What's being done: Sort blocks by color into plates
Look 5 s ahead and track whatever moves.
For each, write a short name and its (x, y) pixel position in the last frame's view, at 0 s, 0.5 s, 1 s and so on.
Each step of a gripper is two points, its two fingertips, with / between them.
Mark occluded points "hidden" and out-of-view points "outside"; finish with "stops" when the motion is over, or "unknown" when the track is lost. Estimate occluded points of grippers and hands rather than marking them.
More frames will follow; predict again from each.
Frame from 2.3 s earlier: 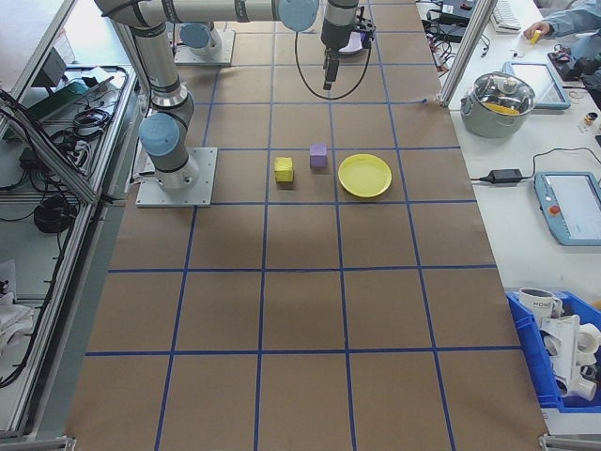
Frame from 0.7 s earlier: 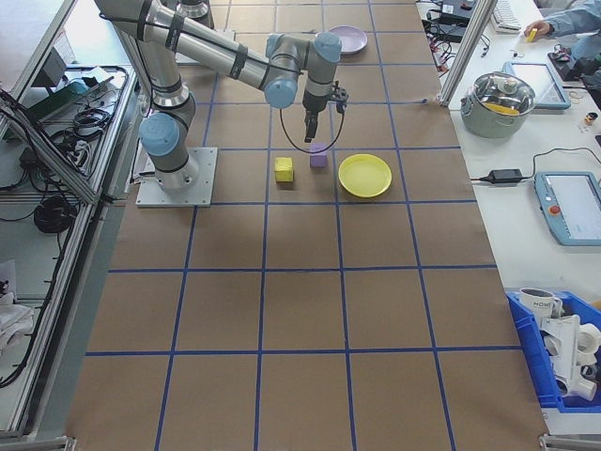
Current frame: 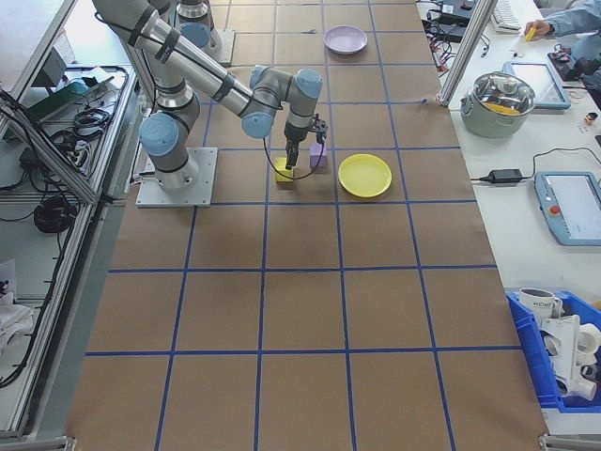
yellow block: (284, 169) (284, 169) (285, 169) (314, 167) (344, 164) (365, 164) (368, 169) stops
purple block: (318, 155) (318, 155) (318, 155) (318, 155) (318, 155) (318, 155) (318, 155) (318, 155) (318, 155) (318, 155) (315, 130)
robot's right gripper: (289, 154)/(289, 171) (287, 164)/(286, 174) (286, 167)/(285, 176) (307, 155)/(307, 167) (348, 154)/(349, 167) (366, 156)/(368, 175) (363, 151)/(365, 171) (345, 137)/(347, 156) (321, 147)/(321, 162) (318, 152)/(318, 162) (319, 130)/(319, 141)

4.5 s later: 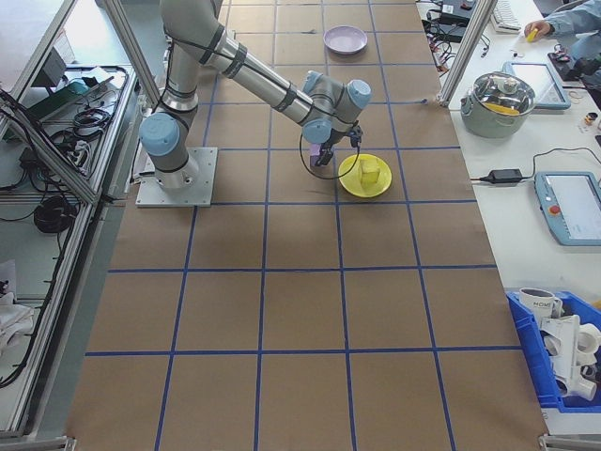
purple block: (318, 155) (315, 128) (311, 100) (307, 74) stops
robot's left gripper: outside outside outside outside outside outside/(330, 11) (322, 34)/(319, 47) (314, 55)/(311, 68) (312, 67)/(308, 80) (308, 82)/(308, 82) (307, 75)/(307, 75)
robot's right gripper: (318, 152)/(318, 162) (319, 126)/(319, 137) (313, 84)/(313, 94) (310, 65)/(309, 81) (315, 62)/(315, 78) (325, 67)/(326, 84) (328, 60)/(327, 78) (323, 54)/(322, 73) stops

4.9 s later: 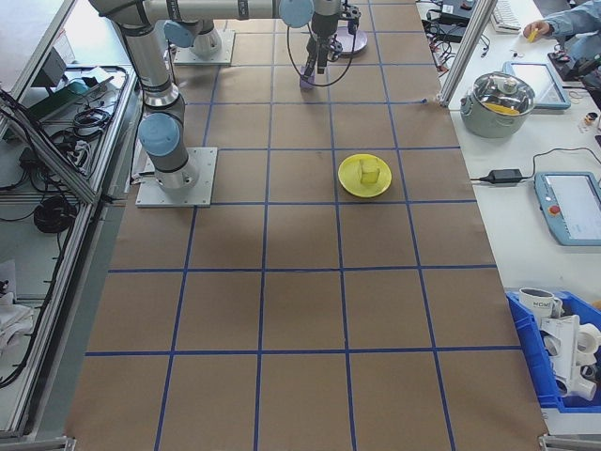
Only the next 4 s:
purple block: (307, 77) hidden hidden hidden hidden (354, 37) stops
robot's left gripper: (307, 79)/(307, 79) (324, 40)/(324, 40) (341, 13)/(341, 13) (348, 19)/(348, 19) (350, 20)/(350, 32) (351, 21)/(352, 34) outside/(348, 9) outside outside

